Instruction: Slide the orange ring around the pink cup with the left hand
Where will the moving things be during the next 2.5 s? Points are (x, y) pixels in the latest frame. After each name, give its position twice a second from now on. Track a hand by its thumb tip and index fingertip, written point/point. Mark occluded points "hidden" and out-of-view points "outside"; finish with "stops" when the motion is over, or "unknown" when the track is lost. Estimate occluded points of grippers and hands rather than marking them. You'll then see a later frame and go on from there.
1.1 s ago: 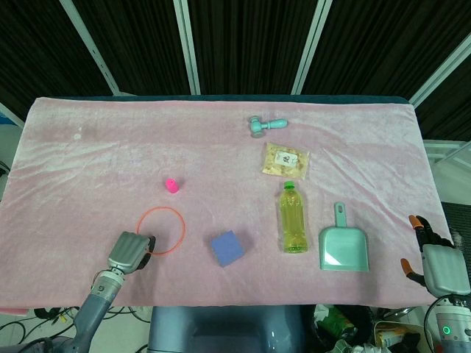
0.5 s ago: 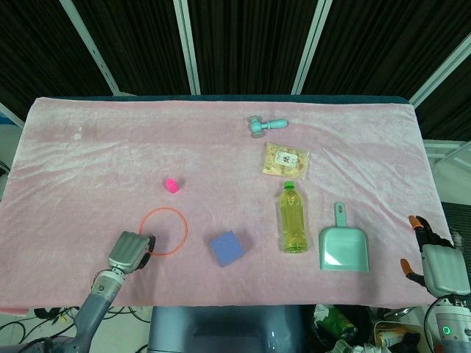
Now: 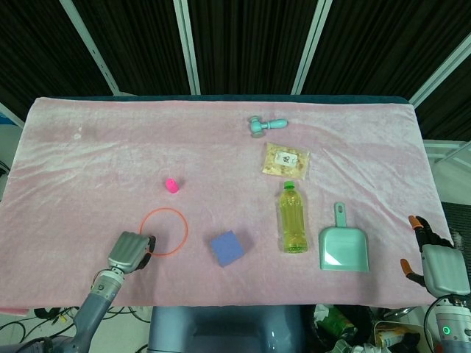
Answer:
orange ring: (163, 232) (166, 228) (169, 216) (170, 193) (174, 187) (181, 193)
left robot hand: (149, 250)/(151, 249) (149, 249)/(151, 246) (153, 238)/(155, 235) (154, 215)/(156, 213) (160, 207)/(162, 204) (165, 210)/(169, 204)

